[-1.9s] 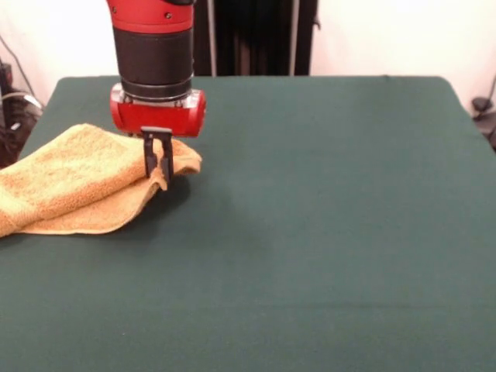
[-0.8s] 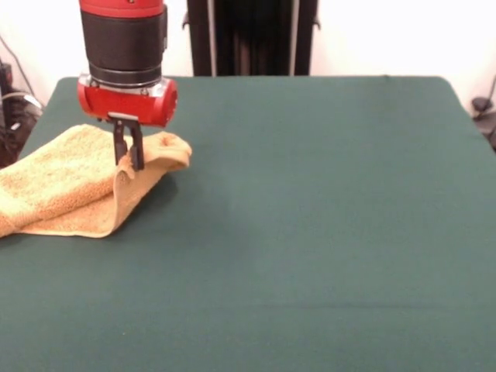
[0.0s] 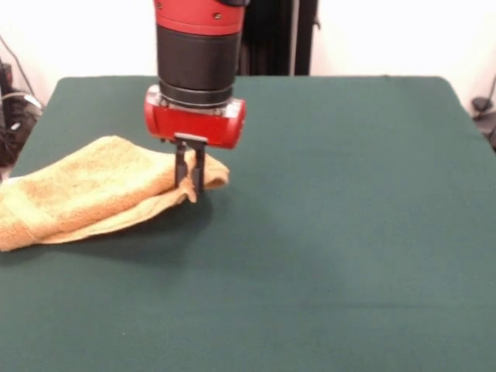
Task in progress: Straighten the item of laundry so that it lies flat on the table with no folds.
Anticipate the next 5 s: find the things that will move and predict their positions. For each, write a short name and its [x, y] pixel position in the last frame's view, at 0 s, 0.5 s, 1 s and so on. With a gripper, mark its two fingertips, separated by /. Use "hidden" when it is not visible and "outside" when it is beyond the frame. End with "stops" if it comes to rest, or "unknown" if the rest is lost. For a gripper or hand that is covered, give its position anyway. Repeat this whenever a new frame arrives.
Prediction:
orange towel: [98, 194] [118, 205] [145, 213] [171, 217] [192, 221] [210, 225] [234, 232] [244, 236] stops
gripper: [187, 188]/[187, 188] [215, 202]/[215, 202] [253, 208]/[253, 208] [288, 217]/[288, 217] [309, 226]/[309, 226] [323, 231]/[323, 231] [355, 239]/[351, 237] [376, 245]/[340, 229] [336, 247]/[300, 231] [145, 226]/[122, 209] [105, 210]/[83, 195]

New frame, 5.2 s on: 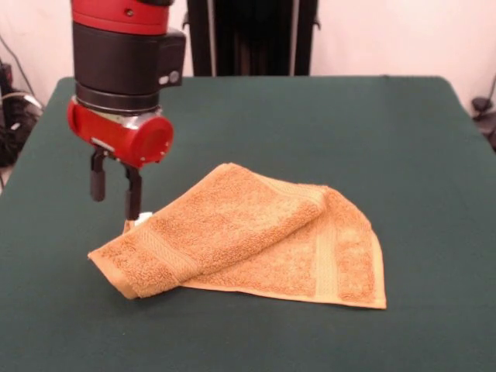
gripper: [122, 213]/[98, 198] [152, 222]/[126, 208] [136, 221]/[111, 207] [99, 216]/[77, 201] [82, 217]/[60, 202] [99, 235]/[78, 221] [100, 243]/[79, 229] [92, 272]/[72, 258] [91, 277]/[71, 263] [88, 275]/[69, 261] [41, 249]/[21, 233]

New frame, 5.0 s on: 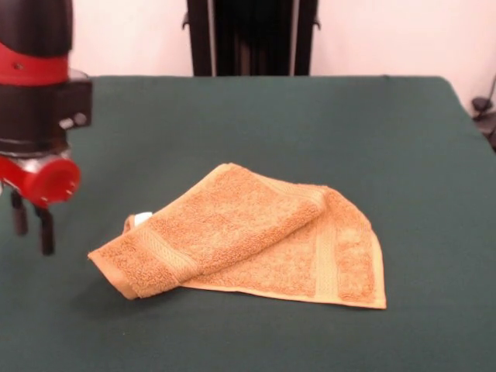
gripper: [41, 249]/[21, 233] outside outside [31, 225]/[9, 209] [75, 228]/[49, 213] [92, 235]/[65, 220] [95, 247]/[69, 232] [105, 260]/[79, 244] [120, 263]/[92, 247] [122, 260]/[121, 260] [120, 259]/[120, 259]

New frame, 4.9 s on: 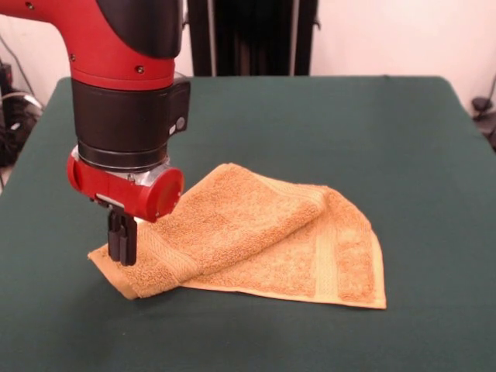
orange towel: [245, 237] [245, 237] [245, 237] [247, 239] [247, 239] [247, 239] [246, 239] [243, 238] [238, 238] stops
gripper: [120, 259]/[120, 259] [125, 264]/[96, 249] [125, 267]/[97, 251] [144, 286]/[118, 271] [142, 290]/[116, 275] [142, 290]/[116, 276] [142, 290]/[116, 276] [126, 273]/[101, 259] [110, 264]/[87, 250] [107, 263]/[85, 248] [104, 244]/[82, 230]

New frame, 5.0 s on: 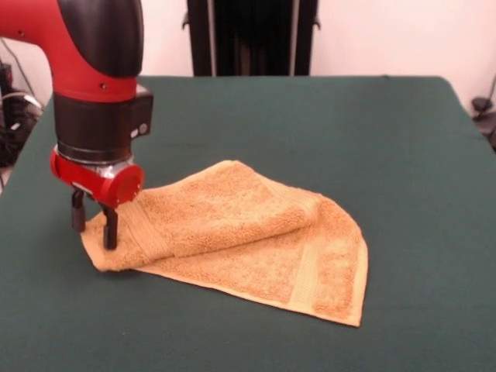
gripper: [104, 244]/[82, 230] [83, 221]/[63, 207] [84, 217]/[65, 204] [94, 222]/[74, 209] [107, 237]/[86, 224] [95, 247]/[75, 234] [31, 237]/[31, 237] outside outside outside outside

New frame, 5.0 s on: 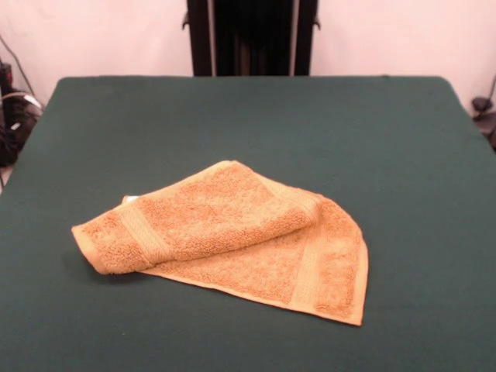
gripper: outside outside outside outside outside outside [23, 130]/outside [49, 133]/[21, 125] [50, 146]/[24, 138] [78, 166]/[55, 159] [88, 170]/[65, 163]

